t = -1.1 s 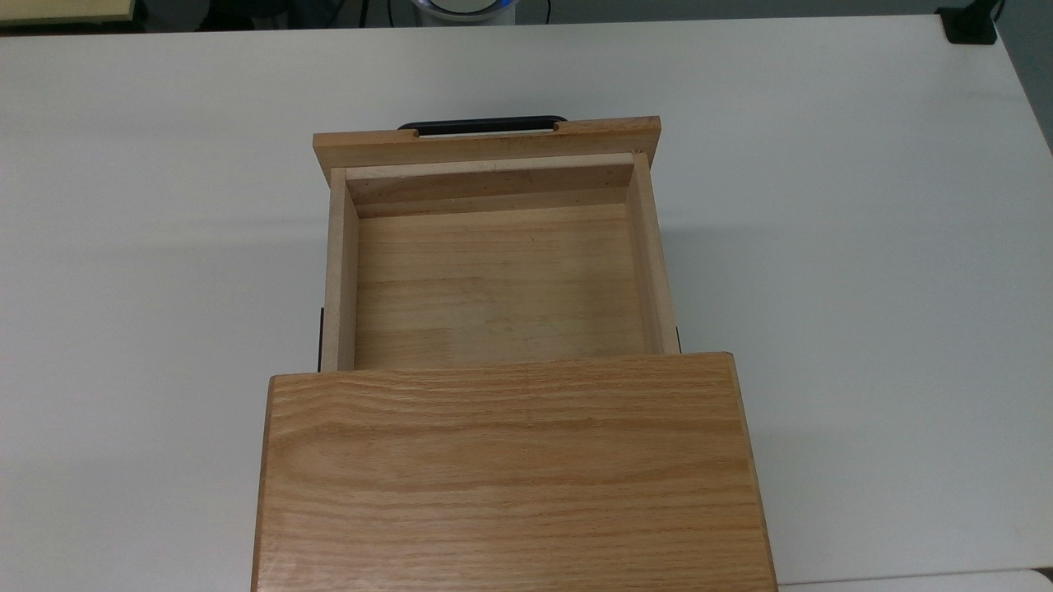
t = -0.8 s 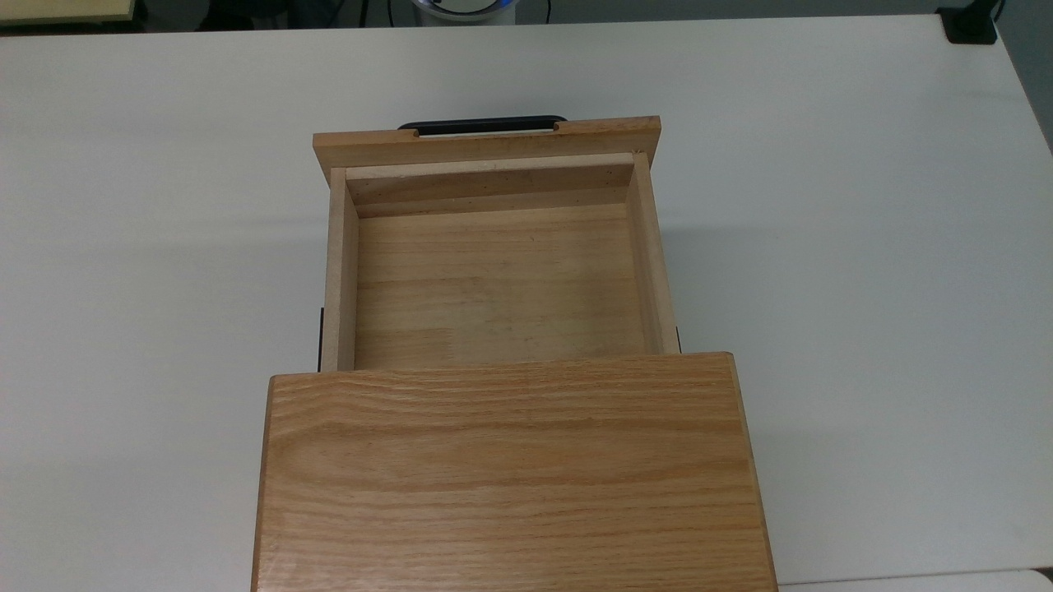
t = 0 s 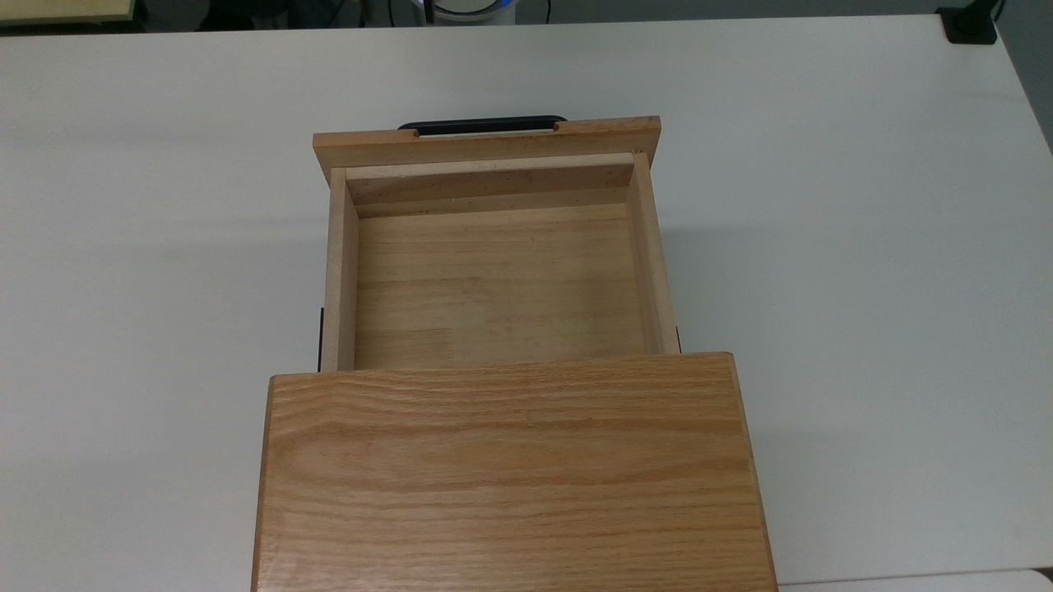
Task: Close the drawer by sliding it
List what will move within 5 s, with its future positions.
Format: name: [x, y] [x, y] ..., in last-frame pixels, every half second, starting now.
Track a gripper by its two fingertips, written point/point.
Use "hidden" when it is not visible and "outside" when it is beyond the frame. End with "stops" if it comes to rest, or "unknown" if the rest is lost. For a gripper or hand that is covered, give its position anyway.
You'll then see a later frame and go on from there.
wooden drawer with black handle: [497, 273] [497, 273] [498, 294] [498, 298] [498, 298] [498, 298] [498, 298] [498, 298] [500, 322] stops
gripper: [373, 19]/[433, 22] [460, 117]/[461, 117] [465, 135]/[466, 135] [465, 135]/[466, 135] [466, 139]/[467, 139] [445, 105]/[446, 105] [446, 113]/[446, 113] [452, 139]/[452, 139] [459, 161]/[459, 161] stops

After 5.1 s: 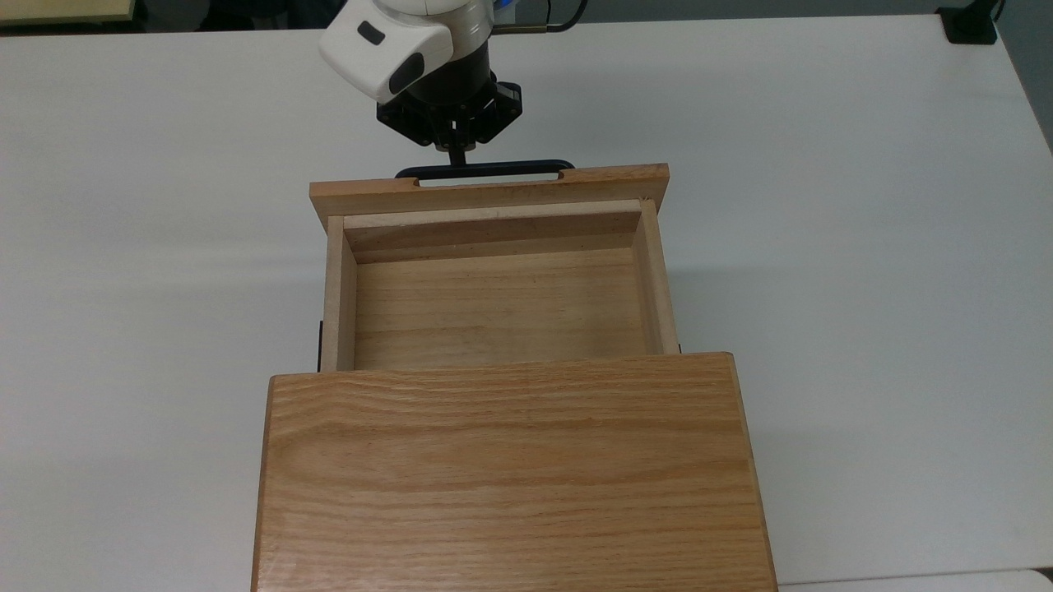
wooden drawer with black handle: [500, 322] [500, 322] [500, 322] [500, 322] [500, 322] [501, 336] [503, 384] [508, 481] [510, 519] stops
gripper: [459, 166]/[460, 166] [398, 99]/[442, 100] [387, 93]/[459, 93] [382, 86]/[474, 87] [412, 98]/[453, 98] [465, 161]/[465, 161] [492, 237]/[493, 237] [488, 329]/[488, 329] [478, 363]/[479, 363] [419, 269]/[433, 271] [338, 66]/[427, 75]

